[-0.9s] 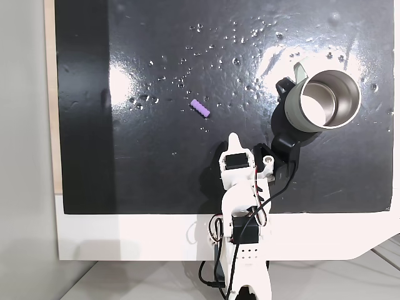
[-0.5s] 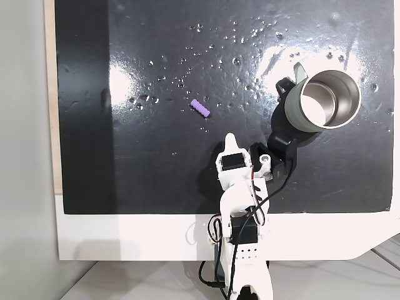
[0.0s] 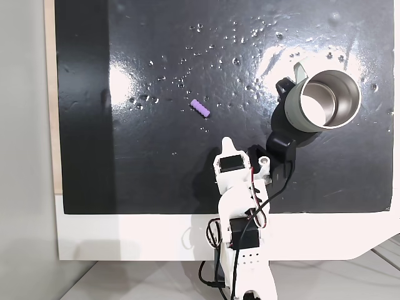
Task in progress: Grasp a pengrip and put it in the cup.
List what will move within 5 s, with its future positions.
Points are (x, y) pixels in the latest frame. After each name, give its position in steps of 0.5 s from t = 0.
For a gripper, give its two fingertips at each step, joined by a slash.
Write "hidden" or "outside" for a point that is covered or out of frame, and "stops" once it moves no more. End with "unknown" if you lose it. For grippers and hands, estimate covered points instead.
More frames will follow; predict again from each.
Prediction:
purple pen grip: (200, 108) (200, 108) (200, 108) hidden hidden hidden hidden hidden hidden (275, 108) (324, 97)
gripper: (231, 138)/(231, 138) (217, 125)/(217, 125) (212, 114)/(220, 101) (205, 104)/(219, 86) (199, 103)/(213, 85) (194, 115)/(206, 96) (198, 123)/(207, 109) (200, 121)/(201, 120) (212, 116)/(212, 115) (272, 114)/(273, 113) (338, 100)/(339, 99)

